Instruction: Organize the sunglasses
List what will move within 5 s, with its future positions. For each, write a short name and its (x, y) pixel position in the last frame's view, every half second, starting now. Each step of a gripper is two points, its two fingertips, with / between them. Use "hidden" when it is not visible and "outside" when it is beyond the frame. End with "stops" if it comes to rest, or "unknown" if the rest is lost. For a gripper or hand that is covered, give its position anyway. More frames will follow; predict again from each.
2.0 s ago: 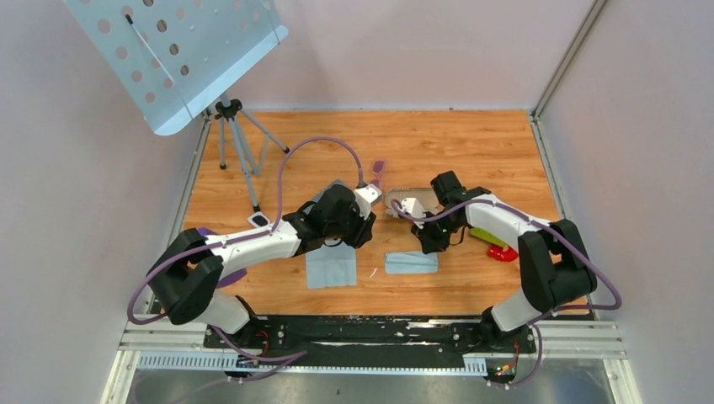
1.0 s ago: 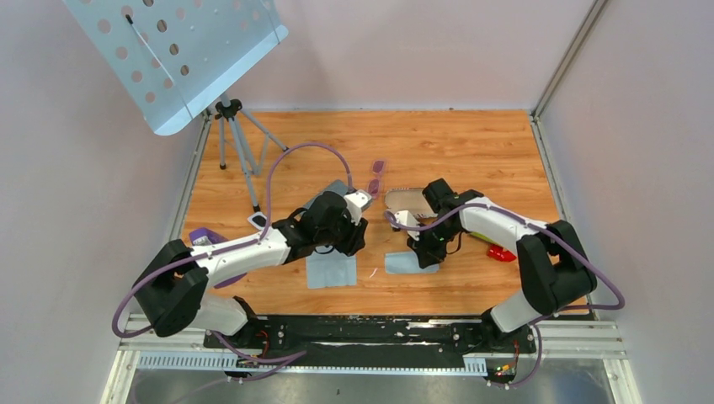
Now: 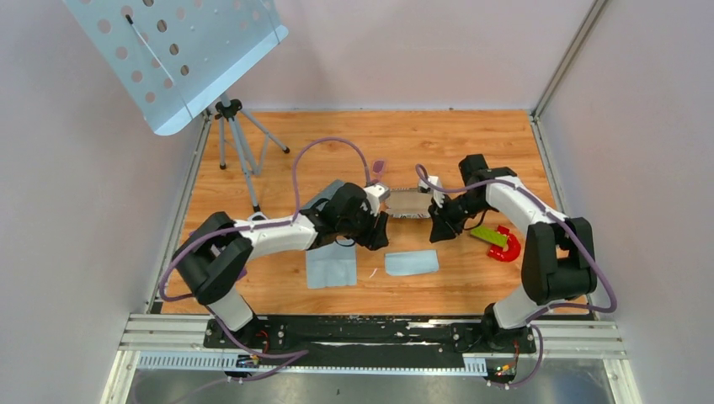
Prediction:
folded light blue cloth: (412, 262) (412, 262) (412, 262) (412, 262) (412, 262) (412, 262) (412, 262) (412, 262) (412, 262) (414, 254) (414, 232)
robot's left gripper: (377, 236)/(388, 243) (384, 246)/(392, 253) (387, 253)/(390, 256) (390, 255)/(391, 255) (391, 255)/(391, 255) (391, 252)/(391, 252) (392, 252)/(392, 252) (392, 252)/(392, 252) (392, 252)/(392, 252) (392, 248)/(392, 248) (398, 225)/(398, 225)
robot's right gripper: (430, 240)/(431, 237) (434, 239)/(435, 236) (434, 240)/(435, 237) (438, 245)/(439, 241) (437, 251)/(437, 245) (435, 252)/(434, 245) (432, 255)/(432, 249) (435, 254)/(434, 250) (432, 254)/(432, 254) (434, 241)/(434, 241) (435, 225)/(435, 225)

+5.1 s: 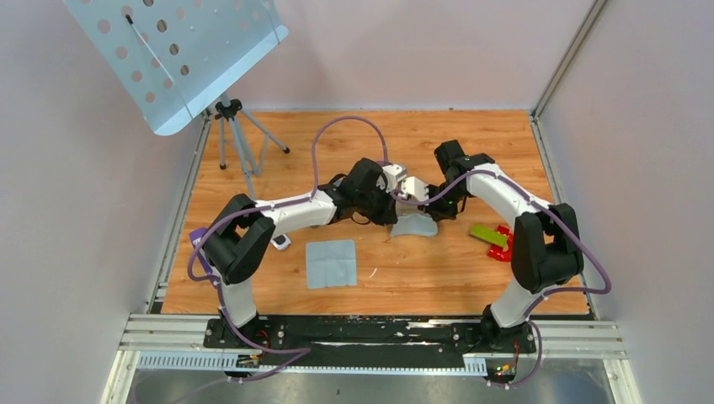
folded light blue cloth: (414, 225) (414, 217) (415, 213) stops
robot's left gripper: (397, 221)/(397, 221) (397, 206)/(397, 206) (395, 204)/(395, 204) (393, 205)/(393, 205) (392, 207)/(392, 207) (392, 210)/(392, 210) (390, 209)/(393, 211) (390, 201)/(395, 203) (372, 184)/(383, 189) (321, 207)/(336, 214) (267, 231)/(294, 232)
robot's right gripper: (434, 220)/(434, 220) (435, 205)/(435, 205) (436, 203)/(436, 203) (435, 204)/(435, 204) (434, 207)/(434, 207) (434, 210)/(434, 210) (434, 210)/(435, 208) (433, 203)/(434, 200) (442, 199)/(444, 192) (449, 226)/(463, 209) (454, 225)/(466, 207)

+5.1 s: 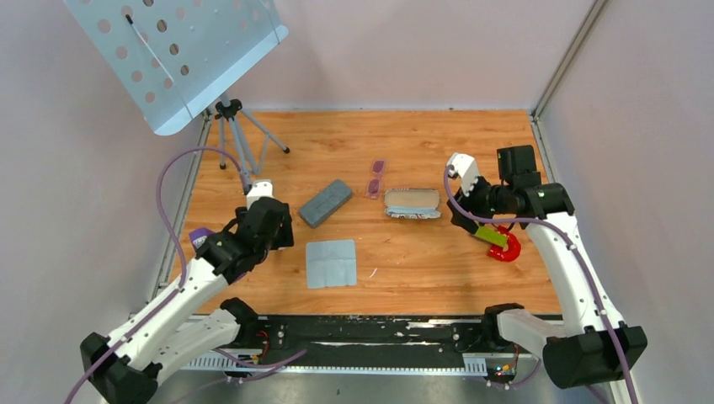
white-framed sunglasses: hidden (269, 230) (269, 230) (269, 230) (270, 229) (269, 228) (270, 228) (271, 229) (272, 232) (288, 229) (330, 223)
robot's left gripper: (261, 232)/(287, 229) (255, 226)/(271, 220) (263, 234)/(277, 227) (258, 234)/(272, 227) (260, 233)/(273, 226) (256, 228)/(268, 221) (259, 226)/(266, 221) (260, 233)/(269, 227) (268, 227)/(270, 227) (287, 225)/(287, 224) (337, 222)/(338, 222)
robot's right gripper: (452, 221)/(464, 203) (447, 230)/(457, 211) (444, 241)/(452, 223) (442, 244)/(449, 227) (441, 247)/(448, 231) (439, 248)/(445, 232) (438, 248)/(444, 232) (436, 248)/(442, 233) (436, 250)/(442, 236) (434, 249)/(440, 235) (437, 218)/(440, 198)

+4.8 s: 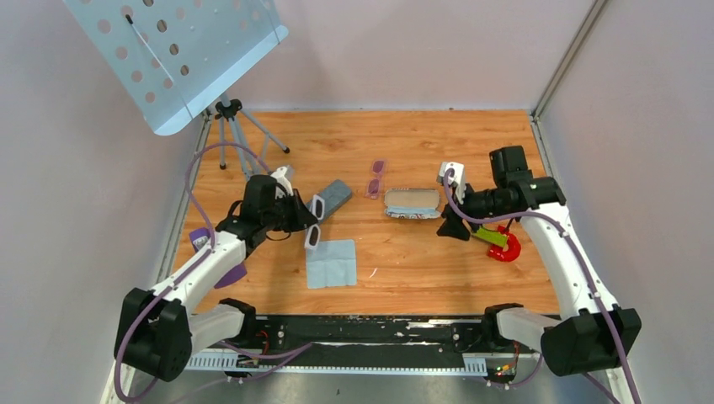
white-framed sunglasses: (315, 222) (353, 224) (370, 227) (372, 233) (375, 238) (387, 242) (408, 245) (424, 252) (430, 252) (432, 244) (434, 237)
robot's left gripper: (316, 219)/(316, 219) (360, 219)/(360, 219) (378, 232)/(378, 232) (381, 240)/(382, 240) (383, 239)/(383, 239) (376, 226)/(382, 227) (358, 172)/(369, 176) (391, 174)/(400, 181) (396, 182)/(402, 189) (399, 192)/(401, 195) (395, 200)/(396, 201)
robot's right gripper: (437, 232)/(442, 216) (421, 237)/(412, 208) (403, 241)/(385, 218) (400, 243)/(382, 222) (397, 239)/(385, 225) (402, 240)/(392, 226) (432, 246)/(426, 229) (451, 262)/(447, 244) (452, 263)/(449, 245) (451, 263)/(448, 245) (454, 247)/(453, 230)

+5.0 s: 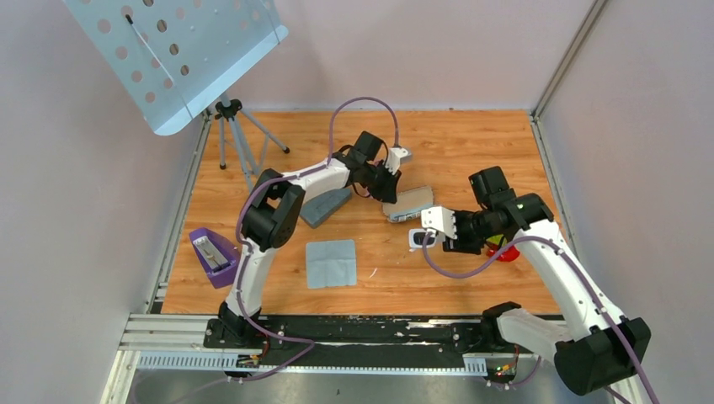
folded light blue cloth: (411, 211) (408, 216) (406, 221) (403, 225) (403, 228) (404, 229) stops
open tan-lined glasses case: (408, 204) (406, 209) (404, 213) (402, 218) (402, 220) (403, 222) stops
white-framed sunglasses: (434, 238) (430, 234) (426, 229) (423, 225) (419, 225) stops
robot's left gripper: (396, 200)/(397, 201) (392, 194)/(392, 196) (382, 208)/(383, 210) (388, 204)/(389, 206) (388, 206)/(389, 208) (388, 206)/(389, 208) (391, 209)/(392, 211) stops
robot's right gripper: (454, 249)/(452, 231) (458, 219)/(457, 202) (451, 229)/(447, 214) (440, 233)/(437, 220) (435, 232)/(432, 219) (433, 232)/(431, 219) (435, 234)/(432, 220) (435, 234)/(431, 220) stops

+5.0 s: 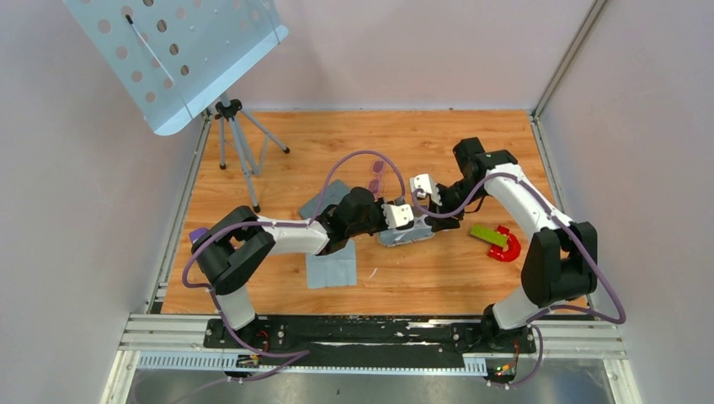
folded light blue cloth: (405, 233) (406, 233) (406, 234) (406, 234) (406, 234) (406, 234) (406, 234) (407, 236) (414, 236) (419, 238) (421, 243)
open tan-lined glasses case: (404, 225) (405, 225) (405, 226) (405, 226) (405, 227) (405, 227) (405, 227) (406, 228) (414, 226) (419, 228) (421, 233)
white-framed sunglasses: (415, 224) (414, 223) (413, 224) (411, 228) (406, 228) (405, 229) (405, 230) (408, 231) (417, 228) (422, 232) (425, 236)
robot's left gripper: (392, 212)/(393, 214) (392, 212)/(392, 214) (392, 212)/(392, 214) (392, 213)/(393, 215) (392, 213)/(393, 215) (392, 213)/(393, 215) (392, 214)/(392, 216) (394, 215)/(395, 217) (404, 210)/(405, 212) (411, 210)/(411, 212) (415, 215)/(416, 217)
robot's right gripper: (432, 230)/(429, 215) (430, 228)/(427, 214) (429, 232)/(427, 218) (425, 236)/(422, 223) (420, 234)/(417, 221) (419, 236)/(416, 223) (418, 236)/(415, 224) (419, 243)/(417, 226) (424, 242)/(424, 222) (426, 242)/(426, 226) (430, 249)/(431, 232)

